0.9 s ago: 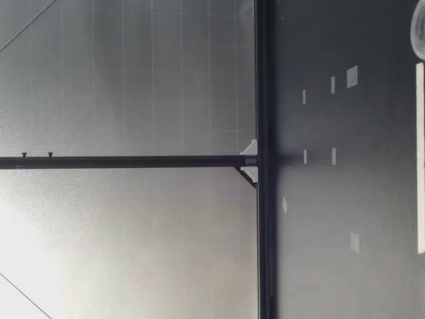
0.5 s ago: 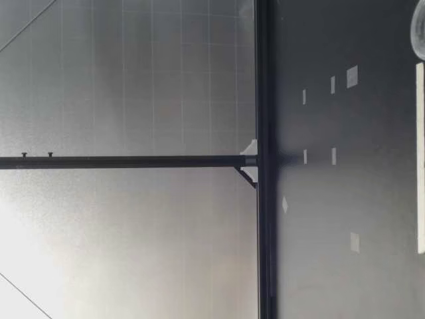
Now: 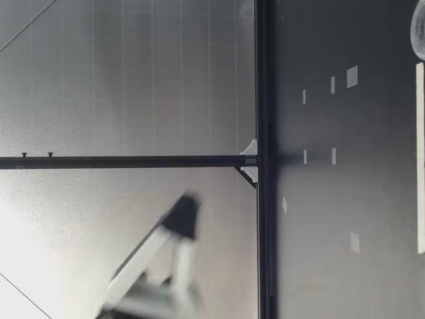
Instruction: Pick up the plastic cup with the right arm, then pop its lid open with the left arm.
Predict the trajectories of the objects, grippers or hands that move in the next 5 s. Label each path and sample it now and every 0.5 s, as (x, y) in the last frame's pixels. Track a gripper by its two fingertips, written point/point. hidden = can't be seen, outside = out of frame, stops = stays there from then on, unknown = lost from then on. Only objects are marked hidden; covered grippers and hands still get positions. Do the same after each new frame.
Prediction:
clear plastic cup: (422, 29) (422, 29) (422, 29) (422, 29) (422, 29) (422, 29) (422, 29) (423, 31) (423, 40) (314, 35) (232, 34)
clear plastic lid: (420, 28) (420, 28) (420, 28) (420, 28) (420, 28) (420, 28) (420, 28) (422, 31) (422, 41) (302, 39) (212, 41)
left gripper: (191, 195)/(188, 193) (323, 79)/(319, 78) (392, 72)/(386, 70) (413, 52)/(406, 50) (418, 47)/(413, 45) (423, 42)/(419, 40) (424, 41)/(424, 40) (424, 68)/(424, 65) (424, 65)/(424, 64) (286, 101)/(328, 99) (174, 127)/(252, 123)
right gripper: outside outside outside outside outside outside outside (424, 38)/(424, 37) (424, 48)/(424, 49) (326, 44)/(320, 50) (253, 46)/(241, 56)

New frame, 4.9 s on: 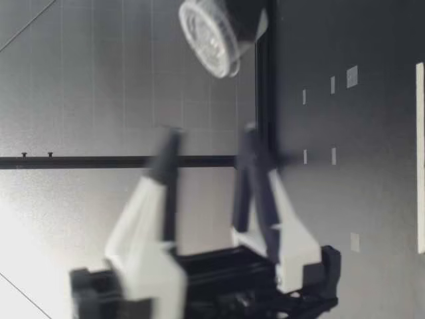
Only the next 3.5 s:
clear plastic cup: (227, 31) (251, 49) (284, 60) (270, 42) (155, 24) stops
clear plastic lid: (207, 38) (232, 53) (253, 65) hidden hidden hidden hidden hidden
left gripper: (175, 130)/(250, 126) (168, 114)/(260, 111) (155, 104)/(258, 101) (137, 126)/(202, 121) (145, 153)/(147, 141) (155, 151)/(153, 139) (164, 150)/(158, 138) (171, 149)/(163, 137)
right gripper: (247, 41)/(236, 50) (277, 65)/(263, 76) (317, 78)/(299, 91) (300, 54)/(286, 73) (166, 40)/(168, 63) (166, 41)/(167, 63) stops

